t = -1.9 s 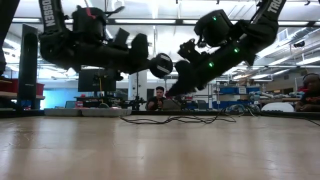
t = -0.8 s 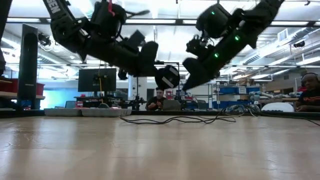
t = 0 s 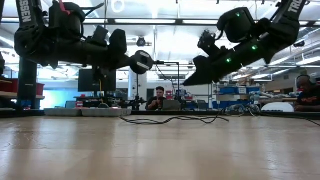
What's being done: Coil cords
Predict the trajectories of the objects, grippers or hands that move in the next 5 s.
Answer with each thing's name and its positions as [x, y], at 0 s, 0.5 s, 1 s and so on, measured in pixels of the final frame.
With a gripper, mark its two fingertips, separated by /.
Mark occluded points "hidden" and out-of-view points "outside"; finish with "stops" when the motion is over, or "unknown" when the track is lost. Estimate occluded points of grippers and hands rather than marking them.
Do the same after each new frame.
black spool with white labels: [142, 62] [142, 60] [143, 57] [144, 56] [148, 52] [152, 49] [157, 45] [154, 42] [154, 42] [155, 42] [151, 46]
robot's left gripper: [135, 62]/[135, 62] [135, 60]/[135, 60] [136, 58]/[136, 58] [137, 56]/[137, 56] [139, 54]/[139, 54] [145, 47]/[145, 47] [149, 46]/[149, 46] [148, 44]/[148, 44] [148, 43]/[148, 43] [148, 43]/[148, 43] [145, 47]/[145, 47]
robot's right gripper: [184, 84]/[185, 84] [180, 81]/[183, 80] [182, 85]/[184, 84] [181, 83]/[183, 81] [179, 80]/[180, 77] [177, 76]/[179, 74] [178, 75]/[178, 75] [183, 82]/[183, 82] [179, 75]/[182, 74] [176, 72]/[178, 71] [179, 80]/[179, 80]

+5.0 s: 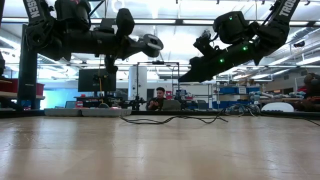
black spool with white labels: [151, 46] [150, 50] [149, 52] [150, 52] [150, 57] [149, 67] [148, 76] [150, 82] [151, 85] [154, 72] [148, 69]
robot's left gripper: [145, 47]/[145, 47] [143, 54]/[143, 54] [144, 54]/[144, 54] [144, 54]/[144, 54] [142, 55]/[142, 55] [139, 59]/[139, 59] [143, 74]/[143, 74] [145, 81]/[145, 81] [145, 84]/[145, 84] [149, 67]/[149, 67] [142, 66]/[142, 66]
robot's right gripper: [179, 80]/[179, 80] [178, 80]/[180, 80] [169, 84]/[173, 84] [168, 88]/[169, 87] [159, 91]/[159, 91] [150, 100]/[150, 100] [140, 86]/[140, 86] [143, 75]/[143, 75] [164, 73]/[164, 73] [169, 89]/[169, 89] [164, 96]/[164, 96]

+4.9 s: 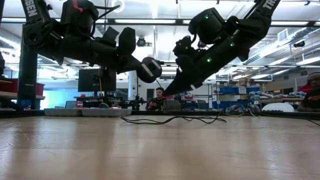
black spool with white labels: [149, 70] [144, 66] [140, 62] [138, 57] [142, 51] [142, 51] [142, 53] [142, 61] [142, 69] [138, 57] [136, 50]
robot's left gripper: [144, 66]/[144, 66] [139, 65]/[139, 65] [131, 62]/[131, 62] [134, 49]/[134, 49] [136, 46]/[136, 46] [137, 45]/[137, 45] [137, 45]/[137, 45] [138, 58]/[138, 58] [138, 62]/[138, 62] [133, 47]/[133, 47] [130, 45]/[130, 45]
robot's right gripper: [164, 96]/[164, 96] [167, 102]/[168, 102] [187, 89]/[187, 89] [188, 75]/[188, 75] [161, 79]/[161, 79] [157, 95]/[160, 94] [155, 95]/[155, 95] [133, 71]/[133, 71] [158, 57]/[158, 57] [165, 81]/[166, 81] [179, 89]/[181, 90]

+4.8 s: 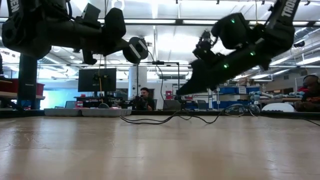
black spool with white labels: [135, 50] [136, 50] [136, 50] [137, 50] [137, 56] [139, 73] [143, 82] [143, 86] [140, 72] [131, 65] [125, 60]
robot's left gripper: [130, 45]/[130, 45] [130, 45]/[130, 45] [130, 45]/[130, 45] [131, 45]/[131, 45] [132, 49]/[132, 49] [135, 65]/[135, 65] [141, 74]/[141, 74] [141, 78]/[141, 78] [139, 61]/[139, 61] [129, 59]/[129, 59] [121, 52]/[121, 52]
robot's right gripper: [177, 93]/[179, 93] [176, 93]/[179, 92] [161, 97]/[164, 95] [151, 102]/[151, 102] [121, 91]/[121, 91] [123, 85]/[123, 85] [130, 67]/[130, 67] [146, 64]/[146, 64] [164, 79]/[164, 79] [155, 102]/[155, 102] [167, 82]/[168, 82]

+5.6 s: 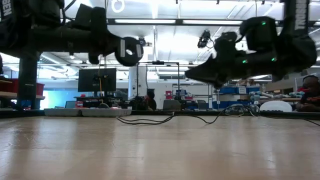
black spool with white labels: [129, 51] [137, 44] [136, 44] [136, 45] [136, 46] [143, 43] [144, 43] [144, 44] [145, 47] [146, 50] [148, 52]
robot's left gripper: [131, 43]/[131, 43] [139, 36]/[139, 36] [139, 35]/[139, 35] [139, 38]/[139, 38] [140, 38]/[140, 38] [149, 33]/[149, 33] [148, 35]/[148, 35] [148, 36]/[148, 36] [149, 35]/[149, 35] [149, 46]/[149, 46] [150, 51]/[150, 51]
robot's right gripper: [184, 73]/[185, 75] [157, 49]/[157, 51] [149, 47]/[149, 49] [156, 38]/[156, 41] [158, 44]/[158, 45] [158, 44]/[158, 46] [159, 43]/[159, 46] [161, 44]/[160, 50] [157, 45]/[156, 48] [159, 52]/[159, 52] [166, 45]/[166, 45]

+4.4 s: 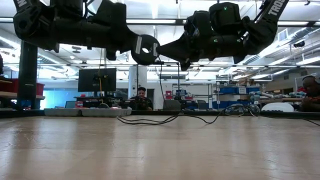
black spool with white labels: [146, 50] [148, 52] [150, 53] [153, 55] [153, 44] [152, 39] [152, 37] [151, 40] [150, 43] [147, 39] [147, 43]
thin black cord: [177, 115] [176, 114] [175, 114] [174, 113] [170, 112] [165, 114] [152, 116] stops
robot's left gripper: [149, 42]/[149, 42] [150, 49]/[150, 49] [150, 57]/[150, 57] [145, 52]/[145, 52] [145, 43]/[145, 43] [144, 38]/[144, 38] [144, 36]/[144, 36] [144, 33]/[144, 33] [141, 49]/[141, 49] [140, 38]/[140, 38] [140, 40]/[140, 40]
robot's right gripper: [157, 50]/[157, 50] [166, 46]/[166, 46] [161, 39]/[160, 39] [186, 54]/[186, 54] [186, 76]/[186, 76] [167, 85]/[168, 85] [167, 84]/[168, 86] [161, 85]/[162, 85] [138, 62]/[138, 62] [143, 74]/[143, 74] [156, 87]/[156, 87]

